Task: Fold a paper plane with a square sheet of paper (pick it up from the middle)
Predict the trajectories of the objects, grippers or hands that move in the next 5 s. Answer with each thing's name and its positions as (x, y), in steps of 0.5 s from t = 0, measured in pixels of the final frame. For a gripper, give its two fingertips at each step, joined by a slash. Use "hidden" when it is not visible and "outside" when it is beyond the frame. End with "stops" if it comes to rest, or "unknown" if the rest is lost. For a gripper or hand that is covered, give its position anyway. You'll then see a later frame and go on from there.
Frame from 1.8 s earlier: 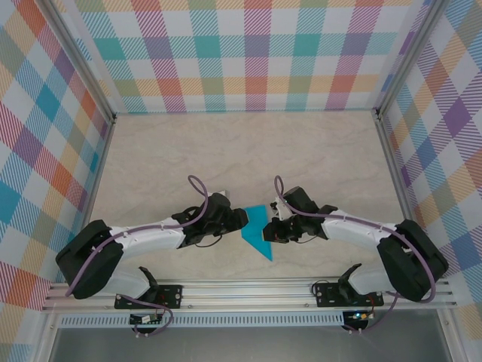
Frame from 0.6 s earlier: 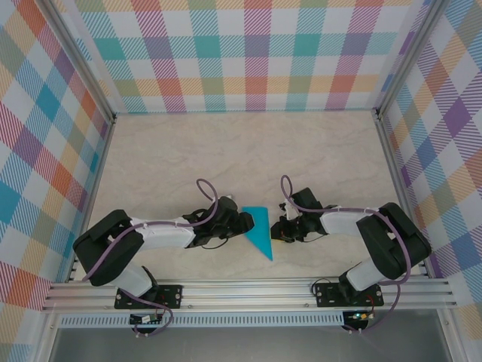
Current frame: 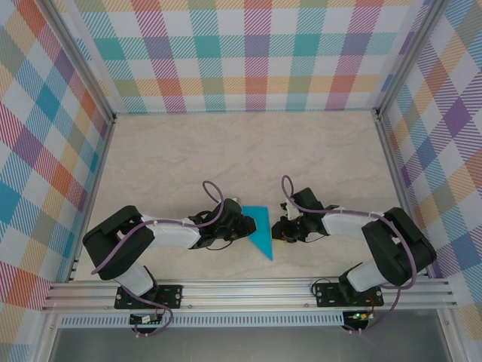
robot's right gripper: (271, 237)/(273, 237) (269, 230)/(271, 230) (268, 237)/(269, 237) (267, 238)/(267, 238) (267, 238)/(267, 239) (269, 237)/(269, 237) (270, 232)/(276, 231) (262, 244)/(270, 239) (256, 251)/(263, 244) (258, 245)/(264, 239) (259, 244)/(263, 240)

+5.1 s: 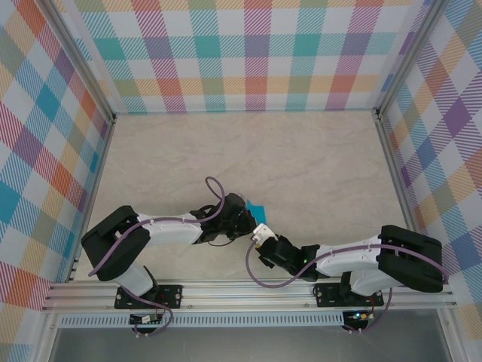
robot's left gripper: (255, 226)/(255, 226) (252, 228)/(256, 226) (235, 218)/(247, 213) (219, 221)/(232, 215) (226, 226)/(238, 221) (232, 226)/(243, 221) (234, 227)/(245, 222) (241, 225)/(250, 222) (253, 225)/(261, 222) (259, 227)/(266, 225) (259, 227)/(267, 224)

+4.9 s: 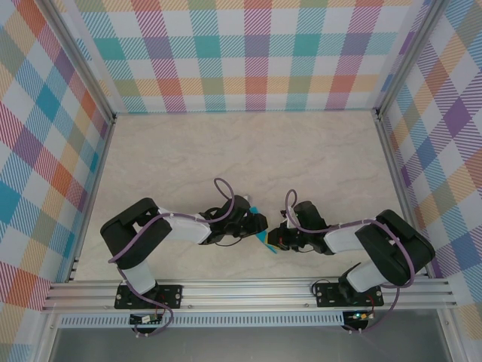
robot's right gripper: (266, 241)/(266, 241) (265, 242)/(265, 242) (265, 242)/(265, 242) (268, 241)/(270, 242) (272, 244)/(274, 245) (275, 237)/(276, 238) (265, 236)/(266, 237) (264, 238)/(264, 238) (266, 237)/(266, 238) (267, 239)/(268, 239) (271, 243)/(271, 244)

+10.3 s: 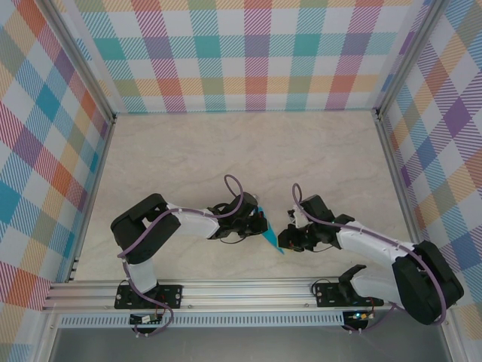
robot's left gripper: (266, 227)/(266, 227) (266, 227)/(266, 227) (266, 227)/(266, 227) (265, 227)/(266, 227) (262, 215)/(266, 215) (254, 219)/(258, 219) (253, 224)/(256, 223) (252, 220)/(254, 219) (247, 212)/(249, 211) (235, 205)/(238, 205) (248, 204)/(252, 203)
robot's right gripper: (277, 246)/(279, 246) (279, 253)/(281, 253) (272, 237)/(275, 238) (267, 238)/(269, 239) stops

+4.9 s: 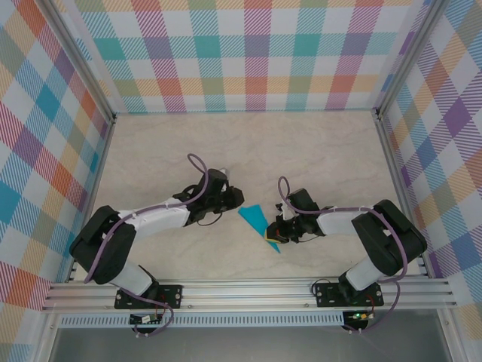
robot's left gripper: (238, 199)/(242, 198) (257, 219)/(260, 218) (259, 217)/(262, 217) (260, 217)/(262, 217) (259, 217)/(262, 217) (260, 217)/(262, 216) (260, 217)/(262, 216) (259, 216)/(264, 215) (248, 210)/(267, 209) (251, 218)/(269, 218) (247, 223)/(251, 223)
robot's right gripper: (266, 238)/(266, 238) (268, 239)/(268, 239) (261, 228)/(261, 228) (262, 232)/(262, 232) (270, 242)/(271, 242) (278, 249)/(280, 249) (281, 250)/(283, 251) (285, 247)/(291, 248) (289, 239)/(295, 241) (287, 232)/(294, 235) (278, 228)/(286, 231)

